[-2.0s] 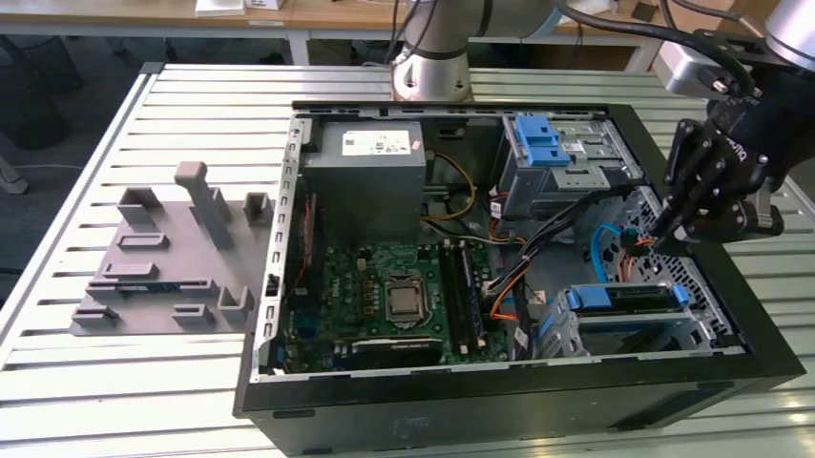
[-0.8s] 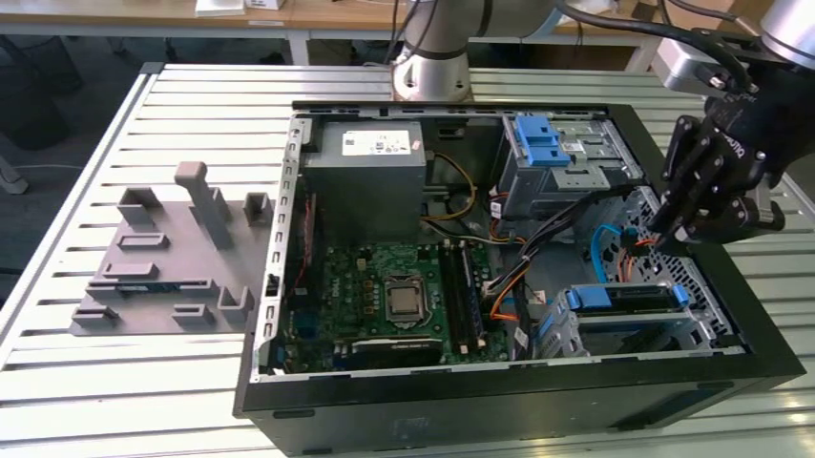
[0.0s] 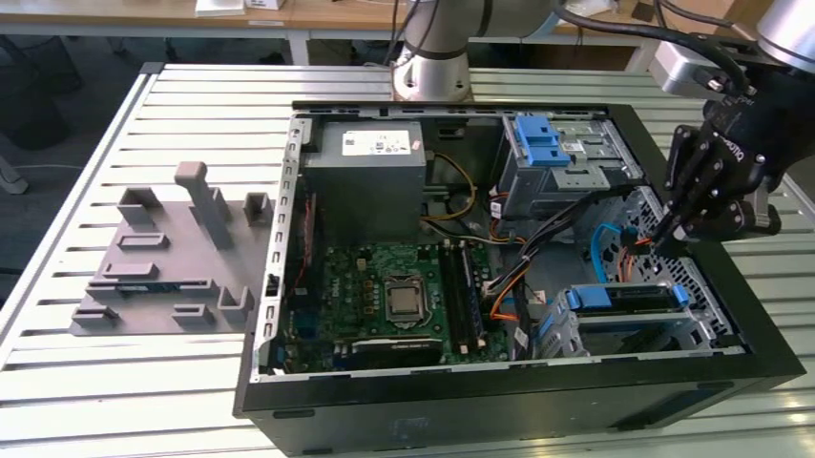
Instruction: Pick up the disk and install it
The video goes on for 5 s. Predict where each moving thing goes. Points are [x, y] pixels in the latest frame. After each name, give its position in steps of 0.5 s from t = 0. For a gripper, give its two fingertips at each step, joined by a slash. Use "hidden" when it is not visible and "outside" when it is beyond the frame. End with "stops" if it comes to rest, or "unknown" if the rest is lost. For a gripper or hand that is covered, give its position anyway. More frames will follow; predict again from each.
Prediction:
gripper: [659, 243]/[661, 249] [657, 243]/[660, 249] [654, 244]/[656, 249] [652, 245]/[655, 250] [653, 245]/[655, 251] [651, 246]/[653, 251] [650, 252]/[652, 257] [652, 259]/[654, 265] [652, 262]/[656, 268] stops

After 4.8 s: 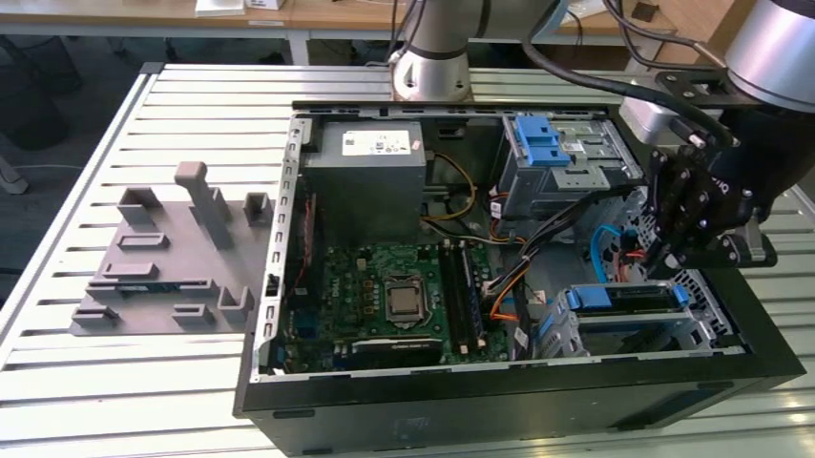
gripper: [651, 267]/[654, 273] [648, 269]/[651, 275] [650, 270]/[653, 276] [649, 272]/[652, 277] [645, 273]/[649, 279] [644, 275]/[647, 281] [643, 277]/[646, 283] stops

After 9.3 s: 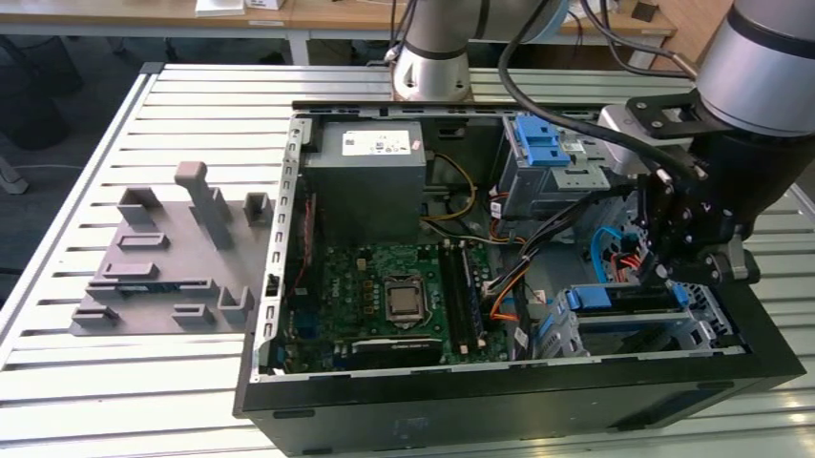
gripper: [647, 279]/[647, 280] [648, 278]/[648, 279] [650, 276]/[650, 276] [651, 274]/[651, 274] [648, 273]/[649, 274] [643, 272]/[643, 273] [642, 271]/[642, 272] [640, 269]/[640, 270] [633, 267]/[633, 268] [634, 261]/[635, 262] [635, 256]/[635, 256]

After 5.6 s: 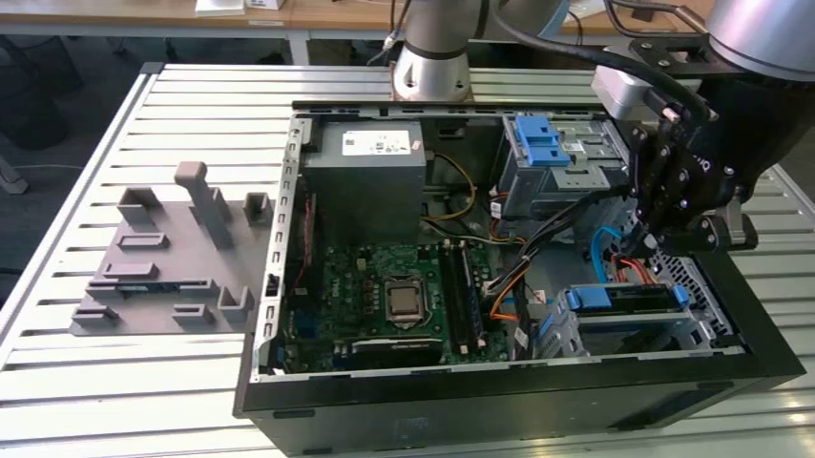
gripper: [633, 253]/[633, 253] [631, 249]/[631, 250] [628, 244]/[628, 245] [622, 233]/[625, 239] [616, 227]/[622, 239] [613, 230]/[619, 242] [612, 232]/[618, 244] [611, 234]/[617, 246] [612, 238]/[615, 244] stops

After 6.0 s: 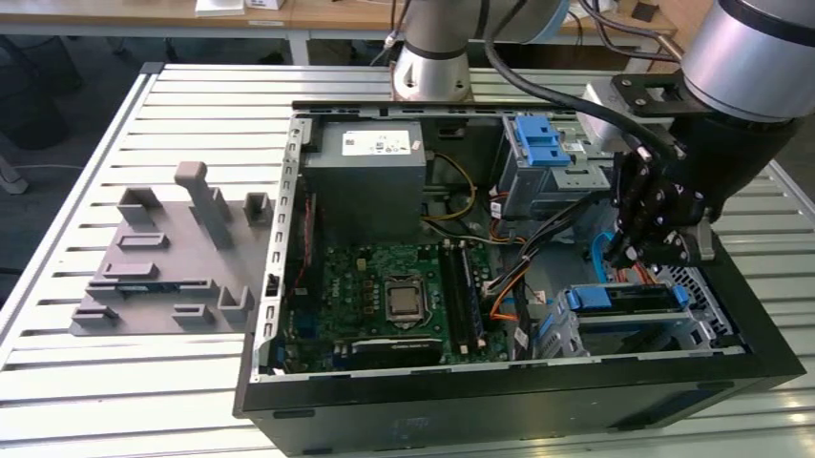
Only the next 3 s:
gripper: [613, 256]/[616, 262] [616, 263]/[618, 268] [617, 268]/[619, 274] [619, 274]/[621, 279] [620, 277]/[623, 283] stops

